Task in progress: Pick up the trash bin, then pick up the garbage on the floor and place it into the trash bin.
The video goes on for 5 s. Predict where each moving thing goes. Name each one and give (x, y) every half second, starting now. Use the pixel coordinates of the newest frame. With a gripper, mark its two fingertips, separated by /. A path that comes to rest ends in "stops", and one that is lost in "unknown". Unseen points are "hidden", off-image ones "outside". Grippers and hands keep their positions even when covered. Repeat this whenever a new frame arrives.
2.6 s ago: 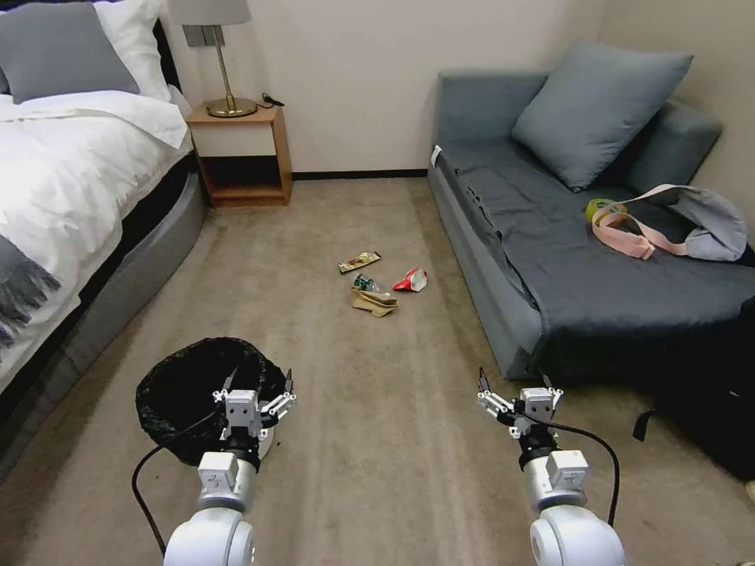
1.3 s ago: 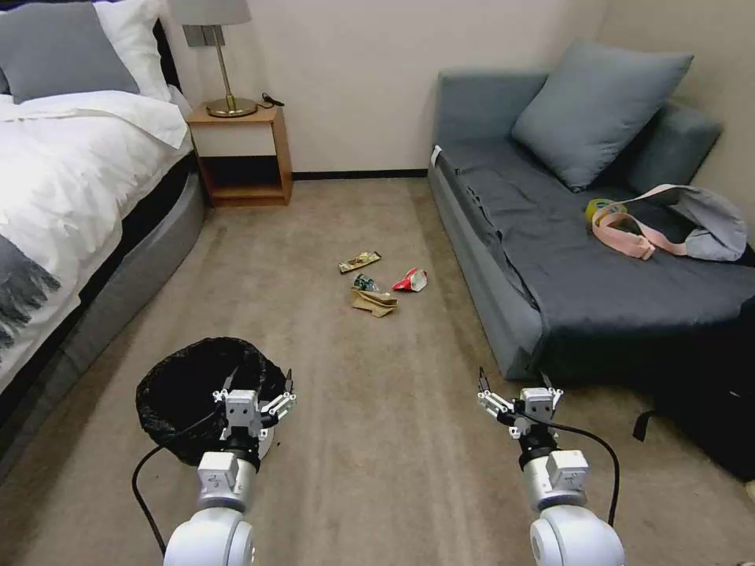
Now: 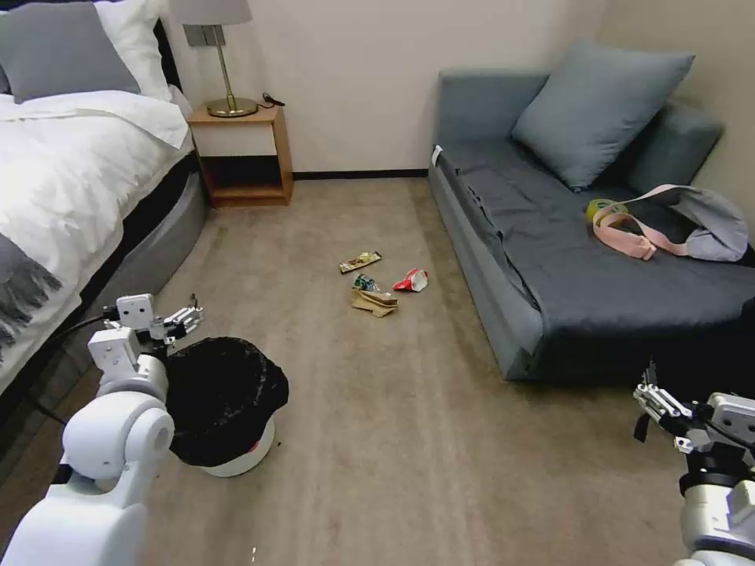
white trash bin with black liner: (212, 406) (212, 406) (212, 406) (212, 406) (212, 406) (214, 406) (218, 405) (222, 404) (219, 398) (215, 391) (210, 384)
robot's left gripper: (134, 309)/(196, 300) (100, 353)/(160, 340) (115, 364)/(173, 352) (96, 378)/(155, 364) (116, 396)/(171, 383) (141, 406)/(178, 398) (158, 407)/(167, 405) (164, 404)/(168, 403) (173, 387)/(175, 386) (175, 353)/(177, 353) (161, 345)/(163, 344)
robot's right gripper: (745, 382)/(653, 363) (735, 383)/(645, 365) (736, 385)/(646, 367) (733, 387)/(645, 368) (734, 389)/(645, 370) (739, 390)/(649, 371) (742, 390)/(651, 371) (741, 391)/(650, 371) (708, 386)/(624, 374) (651, 374)/(581, 372) (623, 370)/(556, 375)

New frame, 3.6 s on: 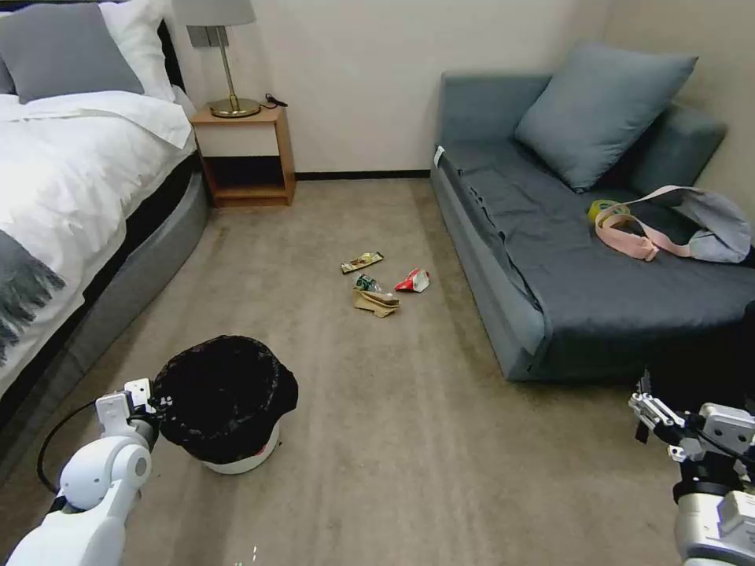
white trash bin with black liner: (223, 403) (218, 396) (214, 389) (209, 382) (204, 376) (200, 369) (195, 362) (191, 356) stops
crumpled brown paper bag: (376, 303) (376, 307) (375, 311) (375, 314) (374, 318) (374, 322) (373, 326) (373, 336) (374, 368) (374, 400) (374, 446)
red and white wrapper: (414, 281) (414, 284) (414, 288) (414, 291) (413, 295) (413, 298) (413, 301) (414, 310) (418, 336) (421, 363) (427, 400)
plastic bottle with green label: (372, 285) (371, 289) (371, 293) (370, 296) (370, 300) (369, 304) (368, 307) (368, 316) (368, 346) (368, 375) (367, 414)
robot's left gripper: (165, 402)/(169, 401) (175, 376)/(177, 375) (174, 351)/(176, 351) (159, 345)/(161, 344) (150, 345)/(152, 344) (142, 344)/(144, 343) (135, 345)/(138, 344) (126, 345)/(128, 344) stops
robot's right gripper: (738, 391)/(648, 372) (688, 378)/(609, 371) (644, 374)/(575, 373) (622, 369)/(555, 374) (609, 368)/(544, 377) (600, 372)/(535, 381) (596, 374)/(532, 384) (593, 374)/(530, 385) (589, 375)/(526, 387) (586, 373)/(524, 385) (572, 366)/(513, 382)

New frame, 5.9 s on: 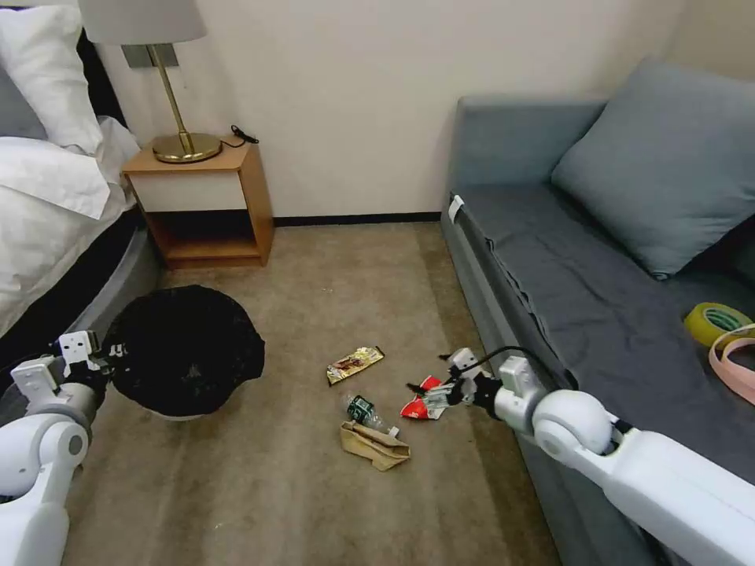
white trash bin with black liner: (184, 351) (184, 356) (165, 362) (165, 362) (169, 362) (176, 362) (184, 362) (208, 369) (240, 371) (245, 368) (238, 365)
crumpled brown paper bag: (374, 446) (374, 446) (374, 446) (374, 446) (372, 445) (368, 443) (371, 425) (368, 352) (292, 293) (181, 345) (207, 346)
plastic bottle with green label: (367, 414) (367, 414) (367, 414) (367, 414) (367, 414) (367, 414) (372, 410) (392, 394) stops
robot's left gripper: (122, 339)/(124, 338) (121, 344)/(124, 343) (100, 352)/(103, 351) (99, 349)/(102, 349) (105, 352)/(107, 352) (115, 351)/(117, 351) (124, 351)/(127, 351) (153, 356)/(155, 355) (192, 354)/(195, 354) (194, 353)/(196, 352) (181, 349)/(183, 348)
robot's right gripper: (441, 359)/(410, 387) (387, 426)/(361, 456) (398, 431)/(374, 459) (406, 436)/(383, 462) (399, 438)/(376, 465) (389, 448)/(376, 462) (384, 447)/(383, 449) (387, 352)/(387, 353) (300, 306)/(299, 306) (211, 363)/(211, 363) (236, 368)/(236, 369)

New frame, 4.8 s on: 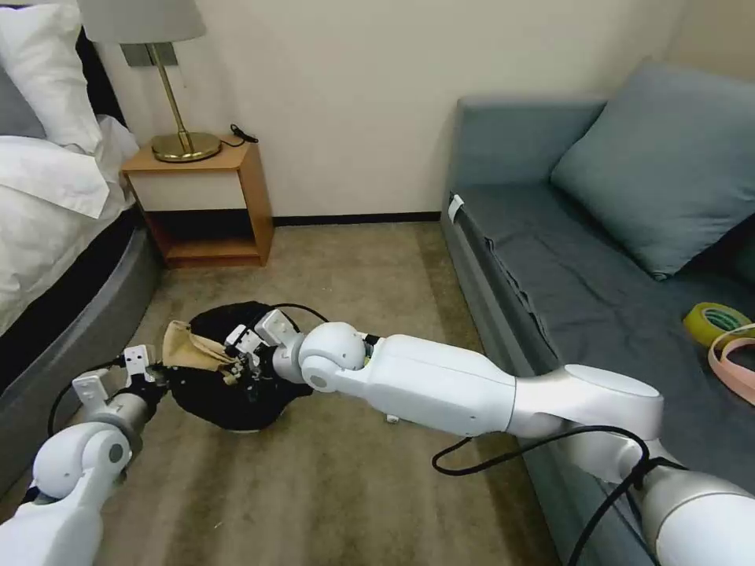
white trash bin with black liner: (239, 367) (235, 363) (241, 364) (219, 365) (204, 366) (200, 370) (200, 374) (197, 379) stops
crumpled brown paper bag: (202, 350) (215, 340) (251, 387) (228, 388) (211, 390) (207, 393) (207, 398) (204, 403) stops
robot's left gripper: (186, 352)/(188, 351) (181, 350)/(183, 349) (187, 351)/(189, 350) (157, 354)/(159, 353) (147, 354)/(149, 354) (143, 357)/(145, 356) (143, 363)/(145, 362) (141, 367)/(143, 366) (133, 375)/(135, 374) (138, 371)/(140, 370) (141, 369)/(143, 369)
robot's right gripper: (229, 368)/(229, 369) (246, 348)/(236, 358) (266, 332)/(238, 360) (325, 291)/(290, 315) (414, 330)/(381, 345) (468, 374)/(432, 379) (455, 390)/(419, 387) (451, 396)/(414, 394) (449, 405)/(414, 405) (440, 407)/(425, 406) (437, 404)/(437, 404)

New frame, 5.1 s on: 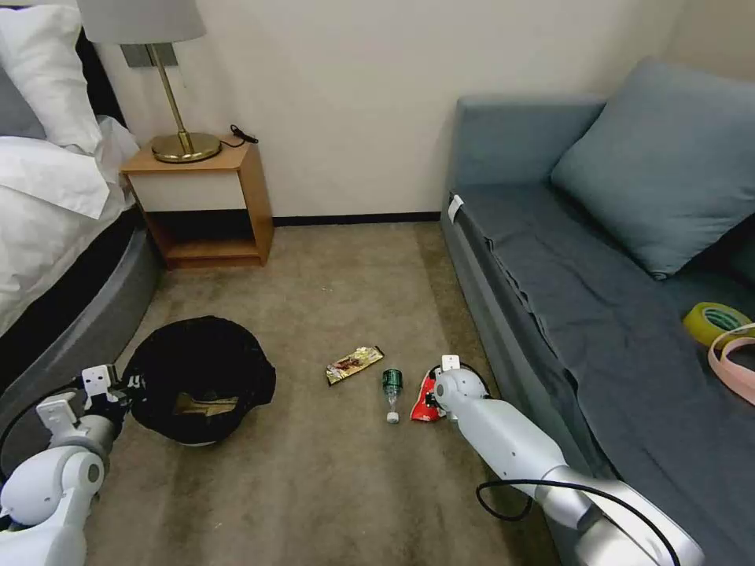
white trash bin with black liner: (199, 380) (203, 380) (222, 376) (232, 367) (230, 364) (231, 365) (231, 366) (221, 360) (224, 354) (239, 349) (246, 350)
crumpled brown paper bag: (205, 403) (210, 403) (228, 401) (239, 392) (238, 390) (237, 391) (236, 393) (225, 389) (228, 384) (239, 378) (245, 379)
red and white wrapper: (432, 397) (463, 351) (421, 277) (321, 269) (228, 305) (234, 341) (239, 376) (235, 373) (240, 368) (252, 363) (257, 365)
robot's left gripper: (141, 369)/(143, 368) (145, 368)/(147, 367) (165, 363)/(167, 363) (177, 353)/(180, 352) (174, 352)/(176, 352) (175, 356)/(177, 355) (175, 355)/(177, 355) (165, 356)/(167, 356) (165, 343)/(167, 343) (184, 337)/(186, 337) (189, 339)/(191, 339)
robot's right gripper: (438, 403)/(438, 403) (466, 362)/(466, 362) (430, 286)/(429, 286) (331, 279)/(331, 279) (246, 313)/(246, 313) (241, 346)/(241, 346) (249, 341)/(228, 360) (328, 233)/(285, 267) (510, 216)/(453, 235) (656, 267)/(579, 273) (671, 310)/(592, 312)

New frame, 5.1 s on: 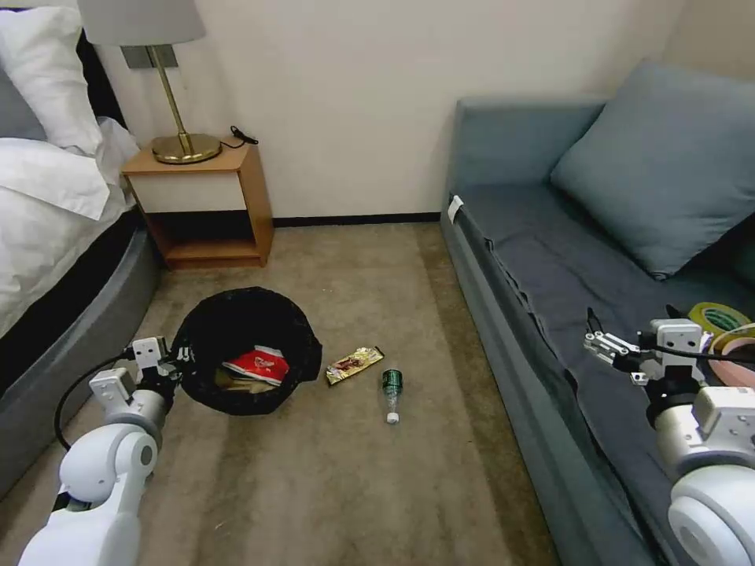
white trash bin with black liner: (247, 350) (247, 354) (239, 353) (228, 351) (220, 350) (214, 351) (214, 351) (212, 361) (186, 358) (167, 367) (152, 375)
crumpled brown paper bag: (245, 380) (245, 384) (239, 384) (229, 381) (221, 381) (214, 381) (215, 381) (212, 392) (185, 390) (169, 398) (155, 408)
red and white wrapper: (257, 366) (257, 368) (250, 368) (239, 366) (231, 366) (225, 366) (225, 367) (224, 375) (198, 373) (181, 382) (166, 390)
plastic bottle with green label: (392, 392) (392, 392) (392, 393) (393, 396) (393, 404) (394, 414) (395, 426) stops
robot's left gripper: (190, 339)/(192, 338) (189, 343)/(191, 342) (185, 343)/(187, 342) (169, 341)/(171, 340) (160, 341)/(162, 340) (153, 342)/(156, 341) (154, 342)/(157, 342) (152, 351)/(154, 350) (114, 350)/(116, 349) (102, 359)/(104, 358) (83, 372)/(85, 371)
robot's right gripper: (672, 311)/(592, 313) (667, 311)/(588, 314) (662, 312)/(584, 316) (656, 313)/(579, 317) (655, 311)/(578, 315) (648, 307)/(573, 312) (631, 293)/(560, 302) (521, 275)/(471, 299) (438, 309)/(400, 325) (405, 358)/(368, 362) (411, 403)/(374, 409)

